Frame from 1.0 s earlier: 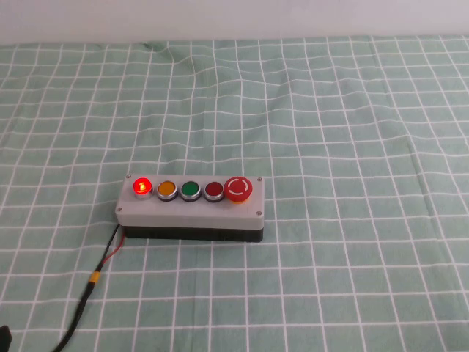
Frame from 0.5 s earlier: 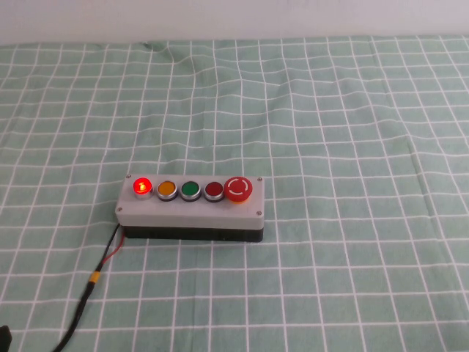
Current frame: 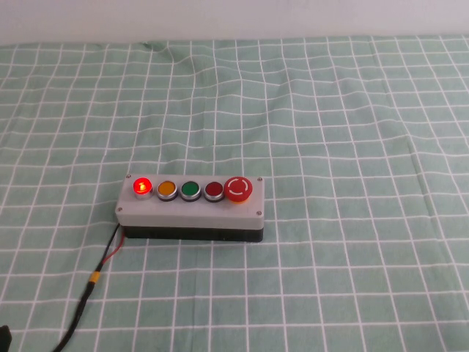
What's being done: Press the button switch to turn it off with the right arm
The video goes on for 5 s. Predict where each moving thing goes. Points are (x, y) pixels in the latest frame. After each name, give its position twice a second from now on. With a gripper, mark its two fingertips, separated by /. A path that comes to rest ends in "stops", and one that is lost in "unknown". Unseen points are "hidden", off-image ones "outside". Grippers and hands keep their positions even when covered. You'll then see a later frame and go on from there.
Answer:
right gripper: outside outside outside outside outside (450, 102)/(452, 96) (302, 117)/(303, 111) (176, 160)/(173, 154) (133, 184)/(130, 178) (148, 117)/(145, 111) (244, 53)/(241, 44)

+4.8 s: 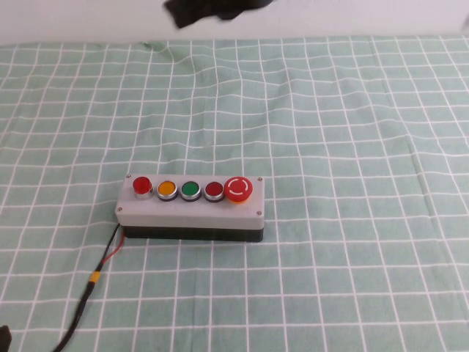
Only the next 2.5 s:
right gripper: (177, 21)/(172, 13) (345, 100)/(343, 90) outside outside outside outside

